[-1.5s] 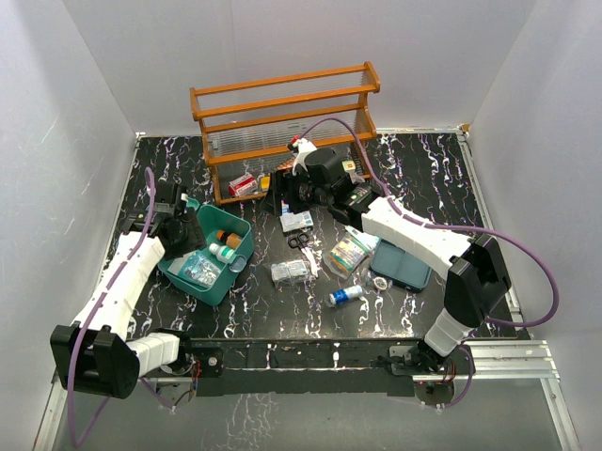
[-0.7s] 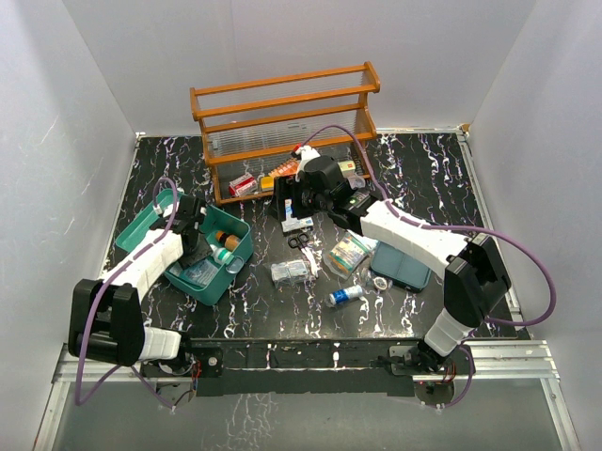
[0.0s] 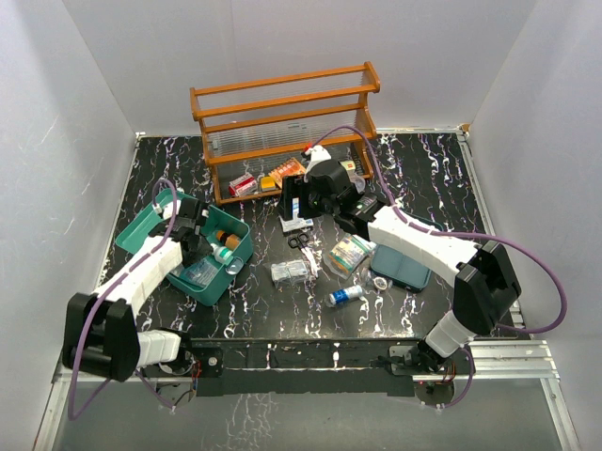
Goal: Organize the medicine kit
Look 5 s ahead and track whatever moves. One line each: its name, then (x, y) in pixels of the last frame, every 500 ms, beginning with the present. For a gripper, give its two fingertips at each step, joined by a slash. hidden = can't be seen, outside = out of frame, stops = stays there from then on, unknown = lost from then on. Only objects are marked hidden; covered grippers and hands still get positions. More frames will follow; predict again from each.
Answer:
bag of orange and green bandages: (346, 256) (346, 256) (346, 256) (346, 256) (347, 255) (337, 247) (301, 234) (268, 231) (261, 226) (239, 217) (201, 232)
robot's left gripper: (192, 259)/(201, 254) (184, 235)/(197, 227) (179, 211)/(198, 201) (198, 210)/(216, 202) (191, 221)/(210, 211) (214, 216)/(235, 209) (253, 213)/(269, 204) (259, 218)/(264, 213) (262, 208)/(263, 207) (233, 200)/(234, 199) (182, 221)/(183, 220)
robot's right gripper: (278, 207)/(302, 202) (304, 220)/(330, 216) (335, 225)/(357, 227) (347, 242)/(362, 244) (349, 250)/(356, 251) (346, 245)/(348, 245) (295, 226)/(297, 225) (268, 221)/(271, 219) (265, 230)/(276, 222) (271, 231)/(286, 223) (273, 227)/(288, 220)

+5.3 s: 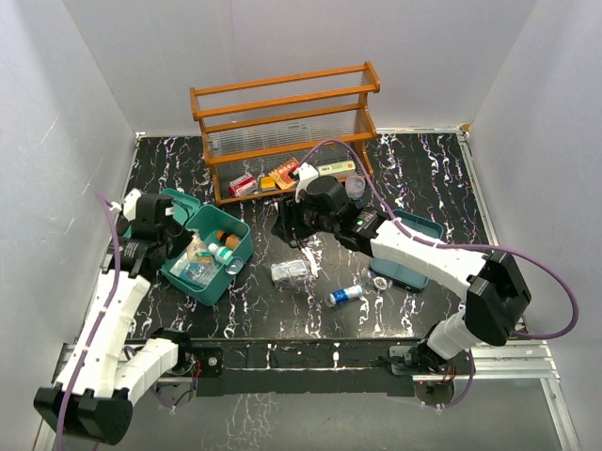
bag of orange and green bandages: (197, 253) (202, 264) (197, 270) stops
robot's left gripper: (186, 236)/(187, 235) (192, 248)/(193, 247) (181, 262)/(189, 253) (178, 253)/(186, 246) (194, 269)/(201, 264) (194, 280)/(204, 271) (188, 255)/(201, 244) (177, 209)/(198, 199) (170, 176)/(195, 169) (183, 181)/(207, 175) (186, 184)/(209, 178)
robot's right gripper: (273, 229)/(288, 222) (273, 231)/(288, 225) (273, 232)/(287, 226) (272, 233)/(286, 227) (276, 232)/(290, 227) (278, 230)/(292, 225) (281, 226)/(296, 221) (314, 207)/(331, 207) (310, 230)/(328, 228) (296, 266)/(313, 263) (292, 270)/(306, 266)

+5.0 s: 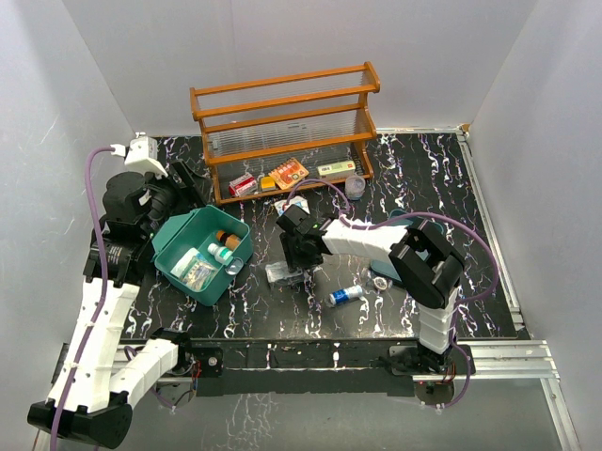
clear bag of white sachets: (284, 272) (281, 273) (281, 266) (269, 249) (267, 242) (264, 246) (259, 252) (252, 246) (220, 228) (200, 257) (197, 271)
robot's left gripper: (186, 184)/(209, 178) (187, 186)/(211, 180) (223, 205)/(243, 205) (250, 222)/(262, 234) (252, 223)/(262, 239) (260, 233)/(262, 252) (262, 246)/(261, 251) (259, 246)/(259, 246) (219, 221)/(220, 221) (188, 248)/(189, 248) (192, 260)/(193, 259)
robot's right gripper: (293, 270)/(305, 267) (297, 271)/(299, 270) (287, 253)/(289, 252) (280, 235)/(281, 233) (276, 234)/(277, 231) (275, 242)/(275, 240) (270, 244)/(271, 242) (270, 244)/(277, 224) (265, 228)/(279, 215) (272, 230)/(288, 220) (273, 232)/(289, 222)

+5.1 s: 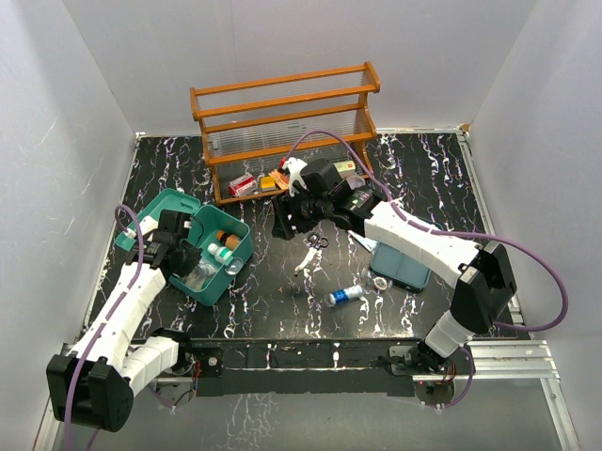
robot's left gripper: (193, 261)/(194, 261) (179, 271)/(186, 261) (189, 251)/(197, 243) (190, 274)/(196, 266) (183, 265)/(188, 256) (181, 266)/(187, 258) (174, 279)/(179, 272) (168, 249)/(176, 238) (194, 191)/(213, 180) (212, 179)/(239, 173) (209, 178)/(237, 171)
robot's right gripper: (273, 233)/(289, 222) (273, 236)/(289, 226) (273, 235)/(290, 226) (276, 238)/(293, 229) (277, 237)/(293, 228) (277, 237)/(294, 228) (277, 237)/(294, 228) (287, 223)/(307, 218) (315, 201)/(335, 204) (306, 214)/(321, 216) (301, 212)/(312, 213)

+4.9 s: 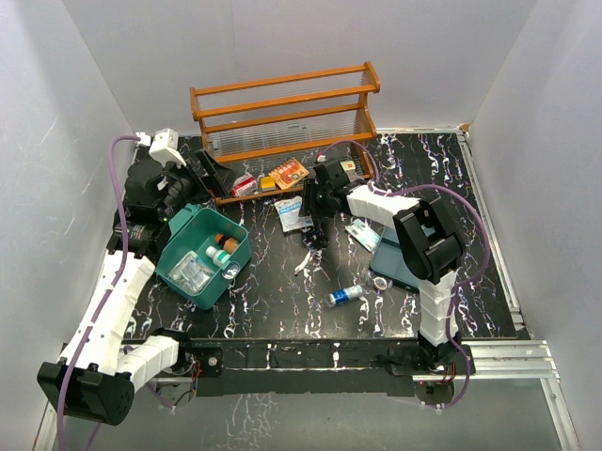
teal medicine box with hinged lid: (188, 249) (188, 249) (188, 249) (188, 249) (188, 249) (188, 249) (188, 249) (188, 249) (199, 252) (206, 254) (211, 255)
clear bag of white sachets: (192, 273) (192, 273) (192, 273) (192, 273) (192, 273) (192, 273) (192, 273) (192, 273) (205, 275) (213, 277) (216, 278)
white and blue gauze packet: (293, 214) (293, 213) (284, 209) (271, 196) (256, 198) (226, 217) (220, 237) (222, 243) (224, 241) (219, 262) (216, 277)
robot's left gripper: (209, 177)/(237, 171) (210, 178)/(238, 171) (215, 182)/(240, 175) (229, 192)/(250, 184) (243, 207)/(253, 199) (180, 212)/(203, 195) (164, 229)/(198, 215) (164, 236)/(196, 223) (185, 235)/(205, 226) (196, 235)/(210, 227) (179, 226)/(195, 216)
robot's right gripper: (301, 214)/(313, 215) (305, 213)/(309, 214) (301, 214)/(303, 214) (290, 190)/(291, 189) (273, 195)/(275, 195) (242, 208)/(244, 207) (232, 238)/(233, 237) (236, 238)/(238, 237) (238, 236)/(240, 235) (237, 248)/(239, 246) (230, 275)/(232, 274)

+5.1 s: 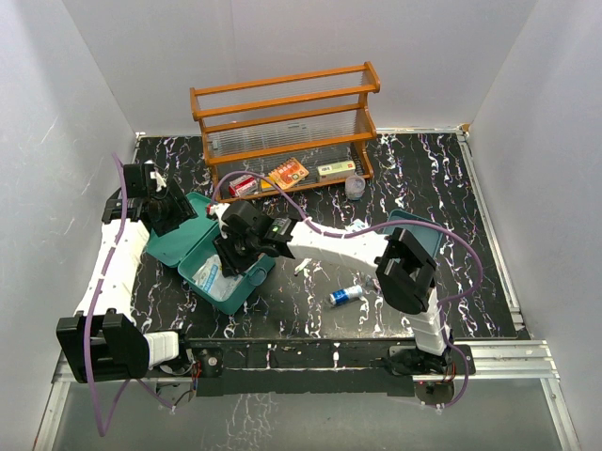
blue and white bandage roll: (345, 295) (345, 295) (345, 295) (345, 295) (345, 295) (345, 295) (345, 295) (345, 295) (337, 287) (328, 270) (315, 246)
robot's left gripper: (178, 225)/(195, 215) (175, 222)/(193, 211) (175, 222)/(193, 211) (178, 222)/(197, 212) (194, 196)/(213, 189) (249, 193)/(265, 193) (268, 199)/(283, 201) (269, 200)/(284, 203) (274, 207)/(288, 209) (297, 215)/(311, 215) (305, 214)/(316, 211)
robot's right gripper: (224, 274)/(231, 269) (225, 262)/(237, 253) (220, 286)/(227, 278) (218, 286)/(226, 278) (242, 226)/(261, 218) (342, 225)/(360, 237) (361, 265)/(376, 279) (354, 286)/(366, 298) (350, 281)/(356, 287) (321, 212)/(327, 215) (311, 199)/(317, 200)

